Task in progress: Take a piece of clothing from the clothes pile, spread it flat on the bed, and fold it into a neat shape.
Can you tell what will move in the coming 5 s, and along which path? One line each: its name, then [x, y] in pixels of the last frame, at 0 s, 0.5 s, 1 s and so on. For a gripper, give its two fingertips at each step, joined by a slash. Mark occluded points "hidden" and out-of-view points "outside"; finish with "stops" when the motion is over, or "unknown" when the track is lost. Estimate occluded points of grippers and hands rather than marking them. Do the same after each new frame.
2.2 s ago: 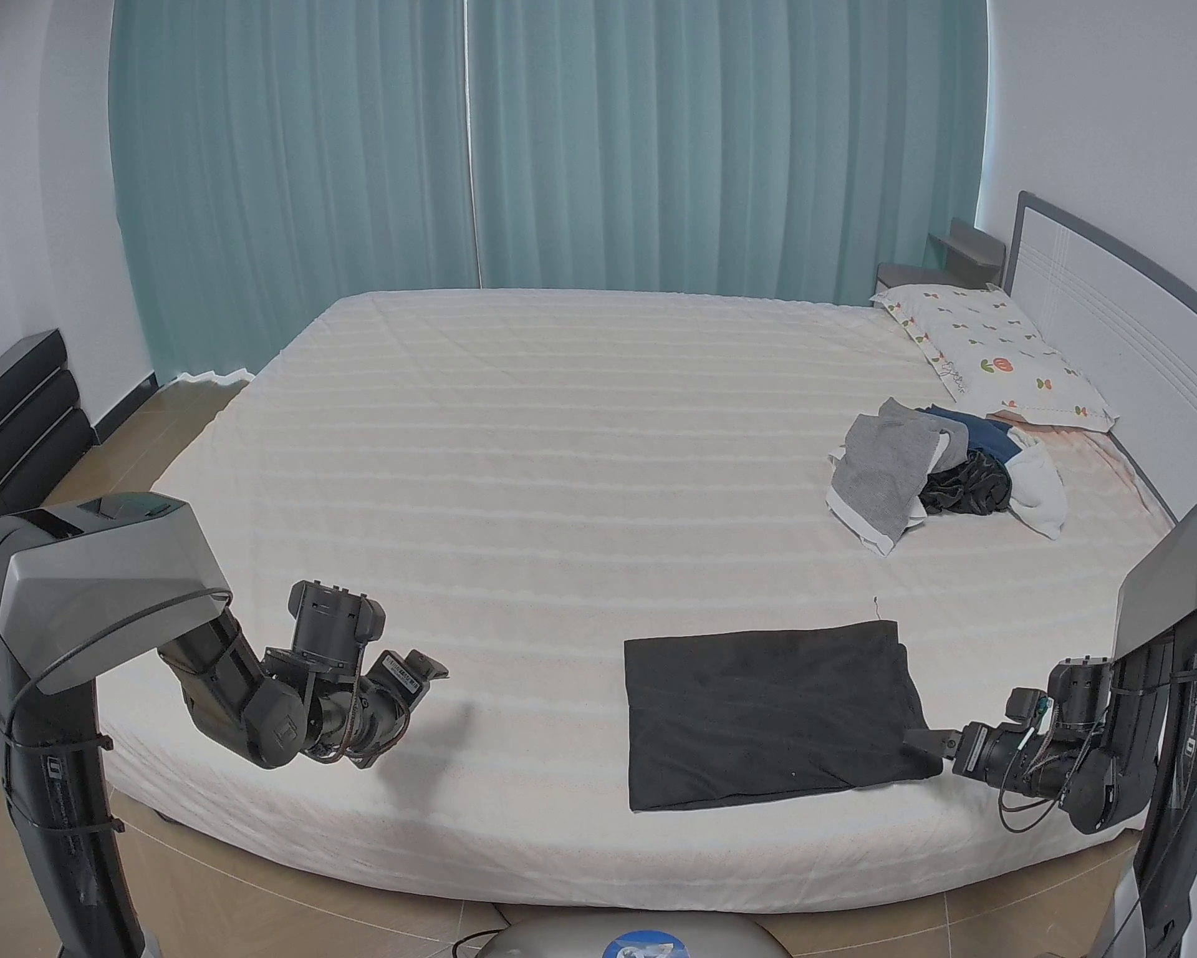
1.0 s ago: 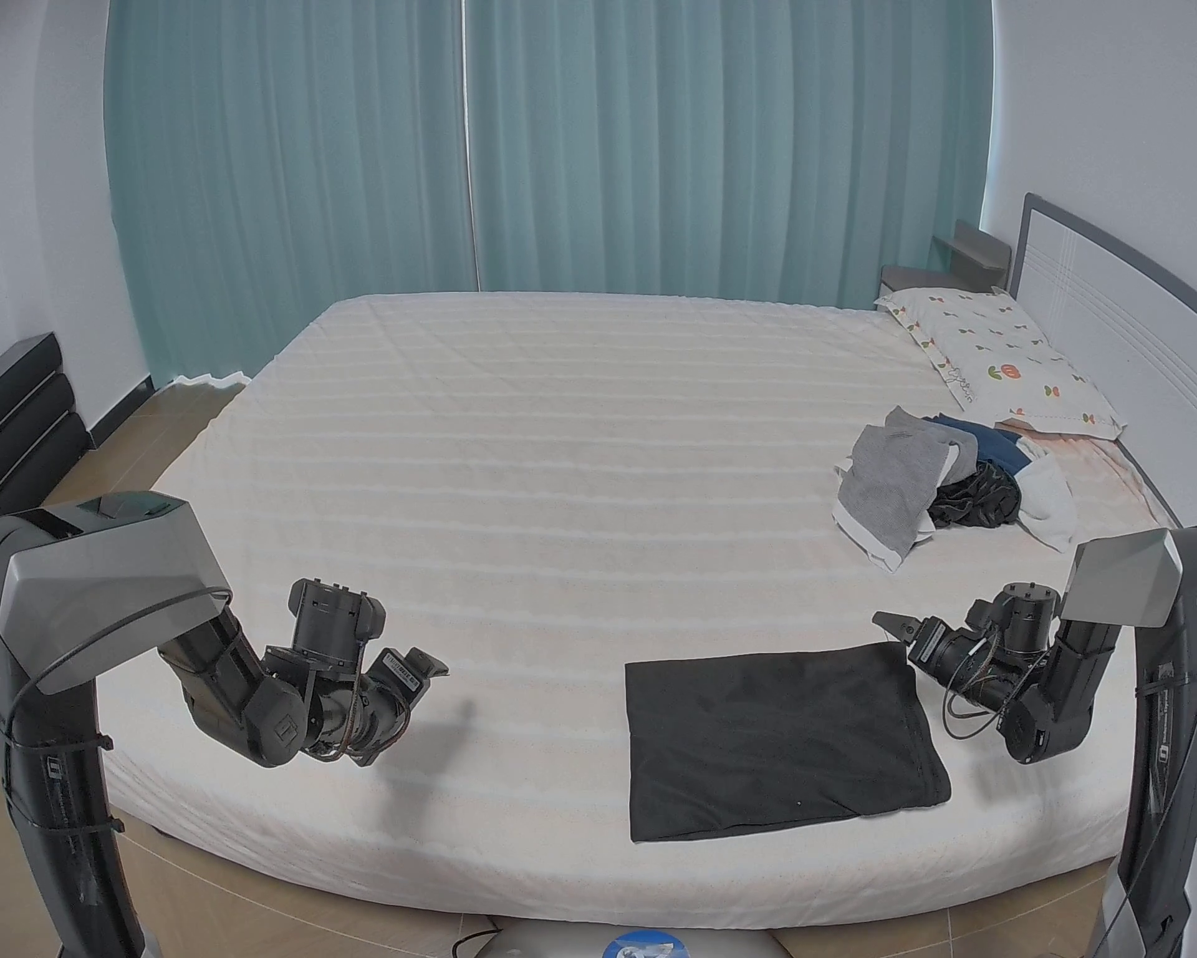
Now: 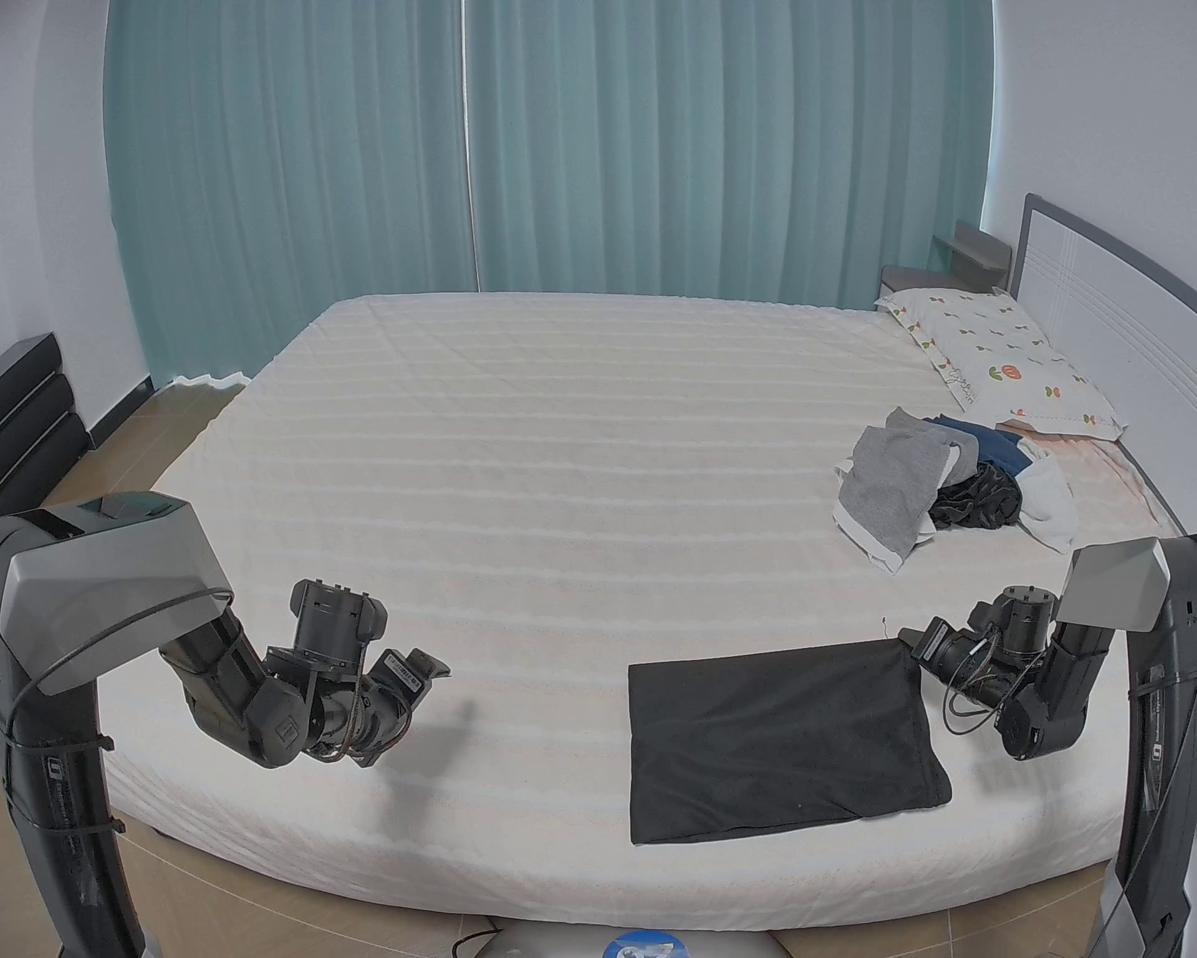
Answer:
black folded shorts: [780, 743] [784, 741] [785, 740] [781, 720] [780, 715] [781, 715] [782, 715] [784, 715] [785, 715] [782, 715] [779, 701]
robot's right gripper: [907, 627]/[909, 629] [911, 625]/[914, 627] [893, 642]/[929, 674] [891, 704]/[930, 719] [883, 721]/[924, 732] [908, 734]/[910, 735] [922, 734]/[925, 734] [926, 740]/[929, 739] [927, 744]/[930, 743] [915, 705]/[953, 719] [930, 650]/[959, 681]

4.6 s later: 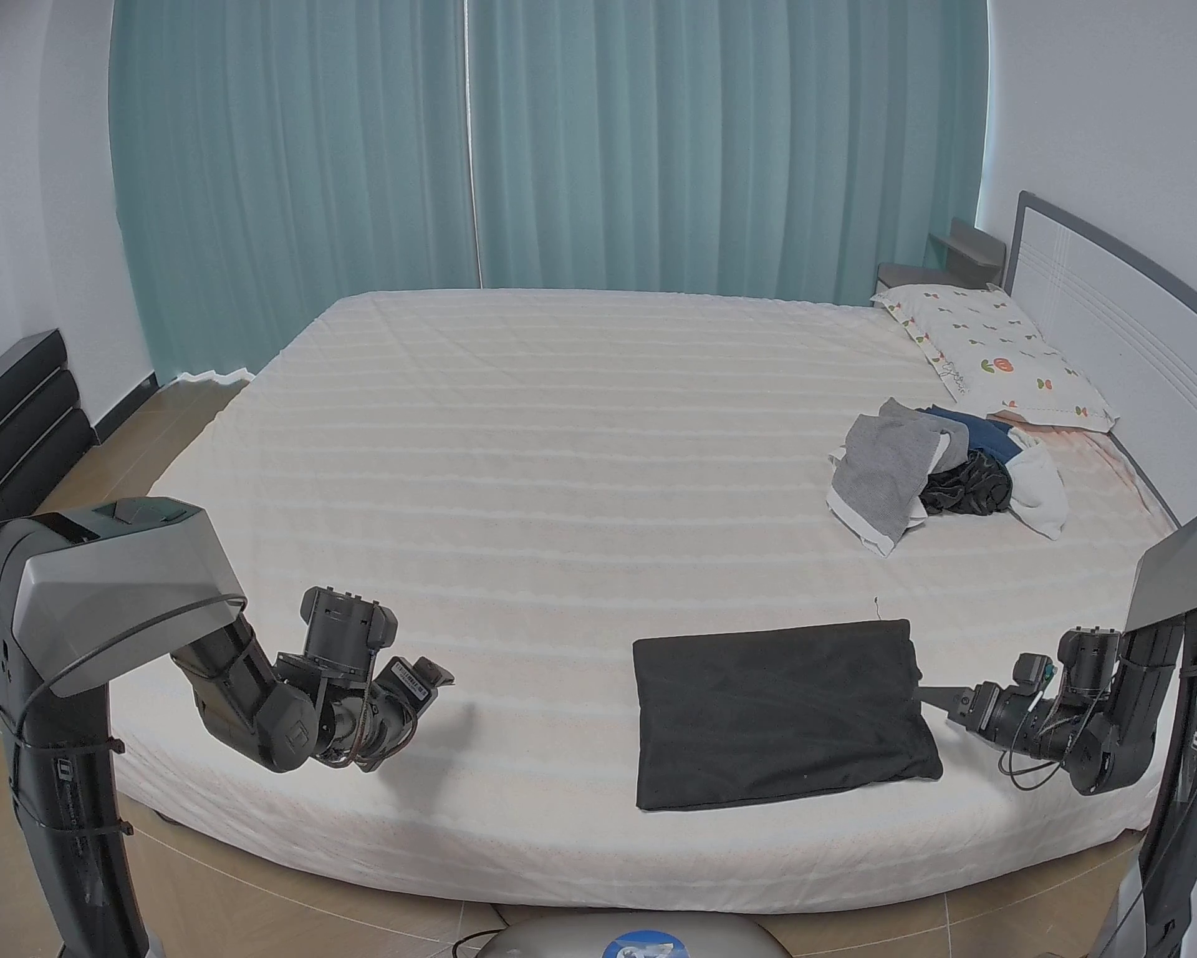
black folded shorts: [782, 715] [778, 698] [772, 683] [702, 688] [642, 695] [630, 700] stops
robot's left gripper: [397, 741]/[449, 679] [408, 741]/[464, 680] [412, 728]/[467, 666] [417, 721]/[471, 658] [431, 721]/[488, 659] [444, 702]/[511, 657] [462, 701]/[529, 663] [496, 682]/[504, 676] [493, 686]/[498, 682] [492, 696]/[497, 693] [481, 694]/[486, 691]
robot's right gripper: [919, 687]/[954, 710] [931, 648]/[959, 679] [932, 643]/[960, 675] [931, 644]/[959, 675] [920, 655]/[950, 685] [907, 669]/[938, 698] stops

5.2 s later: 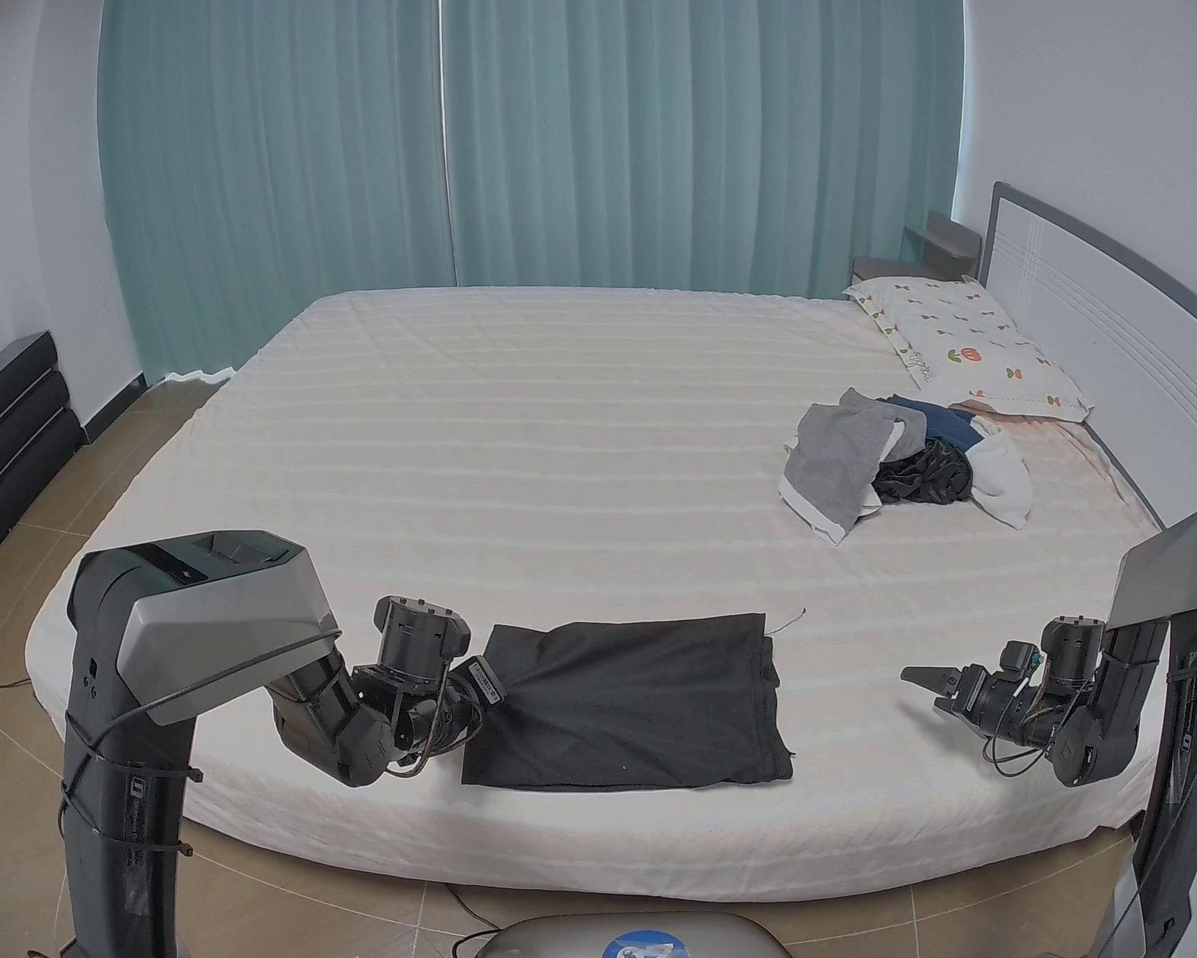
robot's left gripper: [477, 690]/[482, 687] [466, 686]/[470, 683] [463, 689]/[468, 686] [461, 699]/[466, 696] [438, 714]/[481, 686] [393, 666]/[452, 611] [311, 578]/[384, 523] [163, 533]/[251, 485] outside/[66, 594] outside outside/[14, 750]
robot's right gripper: [907, 668]/[939, 696] [907, 668]/[939, 697] [907, 668]/[939, 697] [907, 669]/[939, 698] [907, 670]/[939, 698] [925, 627]/[960, 656] [990, 537]/[1025, 563] [1061, 577]/[1087, 596] [1093, 825]/[1115, 766] [1075, 948]/[1124, 844] [1092, 867]/[1162, 777]

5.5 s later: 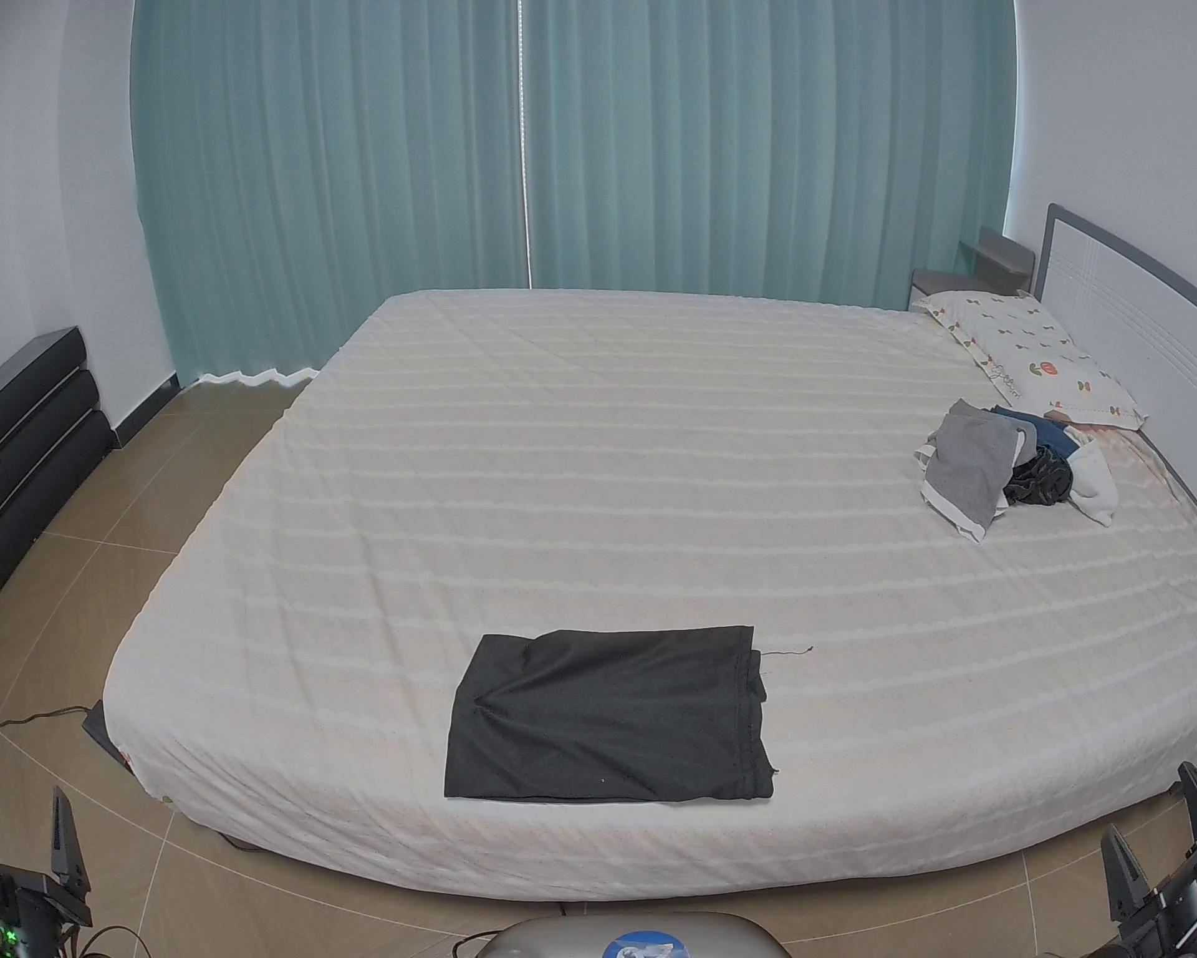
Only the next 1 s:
robot's left gripper: outside/[58, 790] [54, 792]/[142, 844] [62, 800]/[148, 850]

